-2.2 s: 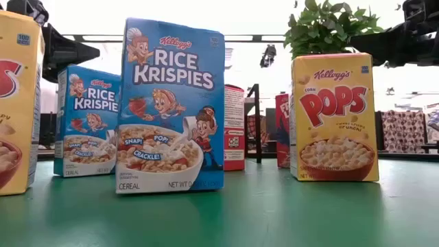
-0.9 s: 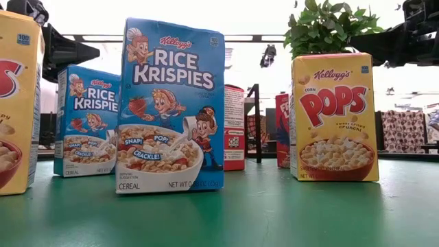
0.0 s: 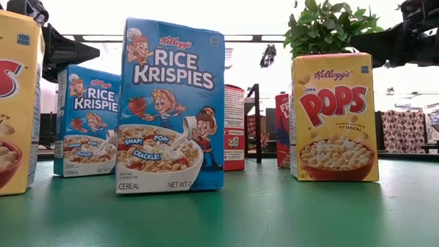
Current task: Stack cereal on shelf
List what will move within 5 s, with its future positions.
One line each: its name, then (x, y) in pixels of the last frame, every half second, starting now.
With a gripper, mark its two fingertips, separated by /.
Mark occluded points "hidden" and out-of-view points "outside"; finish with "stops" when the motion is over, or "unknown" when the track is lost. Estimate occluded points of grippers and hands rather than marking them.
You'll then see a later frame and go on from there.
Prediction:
robot's left gripper: (98, 52)/(98, 52) (96, 30)/(96, 30) (90, 11)/(90, 11) outside outside outside outside stops
robot's right gripper: (346, 54)/(346, 54) (337, 41)/(337, 41) (306, 19)/(306, 19) outside (212, 21)/(212, 21) (203, 60)/(203, 60) (230, 77)/(230, 77) (227, 71)/(230, 75) (210, 64)/(227, 76) (220, 85)/(238, 93) (218, 89)/(237, 97)

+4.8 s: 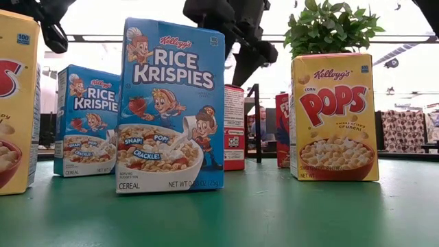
red cereal box: (219, 127) (219, 127) (221, 127) (214, 101) (194, 38) hidden hidden hidden hidden hidden hidden
robot's right gripper: (219, 84)/(237, 93) (216, 96)/(236, 104) (219, 97)/(233, 103) (212, 78)/(224, 86) (192, 12)/(202, 26) (182, 4)/(189, 15) (176, 44)/(182, 50) (174, 58)/(181, 64) (178, 37)/(187, 47) (181, 42)/(182, 42) (179, 71)/(179, 71)

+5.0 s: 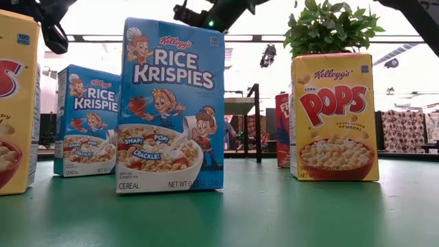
robot's left gripper: outside outside outside outside outside outside outside (165, 19)/(165, 19) (171, 45)/(169, 45) (176, 50)/(170, 49) (175, 63)/(170, 62)
robot's right gripper: (179, 71)/(179, 71) (179, 73)/(179, 73) (192, 67)/(192, 67) (230, 5)/(230, 5) outside outside outside outside outside outside outside

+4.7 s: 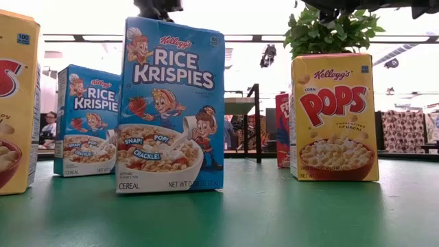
robot's left gripper: (176, 54)/(171, 54) (176, 66)/(171, 65) (175, 67)/(170, 67) (168, 69)/(165, 69) (159, 70)/(157, 70) (146, 72)/(144, 72) (147, 73)/(145, 73) (148, 73)/(146, 73) (147, 68)/(145, 69) (155, 49)/(155, 48) (127, 85)/(127, 86)

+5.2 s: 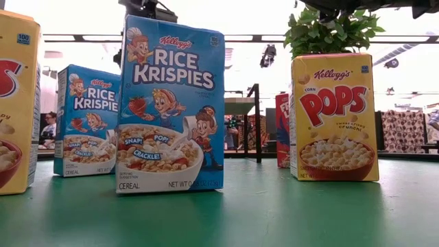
robot's left gripper: (130, 89)/(130, 89) (131, 88)/(131, 88) (138, 92)/(138, 92) (156, 66)/(156, 66) (167, 48)/(167, 48) (161, 78)/(161, 78) (159, 92)/(159, 92) (165, 76)/(165, 76) (175, 68)/(175, 68) (168, 71)/(167, 74) (167, 83)/(164, 94)

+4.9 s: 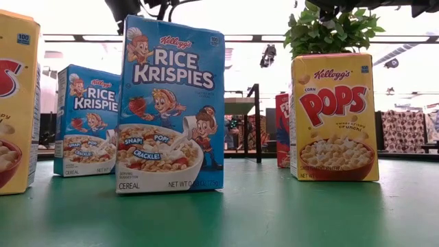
robot's left gripper: (167, 83)/(164, 93) (174, 76)/(172, 83) (175, 75)/(171, 82) (168, 79)/(163, 91) (167, 84)/(161, 96) (168, 84)/(165, 93) (179, 70)/(175, 80) (173, 75)/(166, 93) (174, 78)/(169, 97) (176, 79)/(174, 98) (178, 79)/(177, 93)

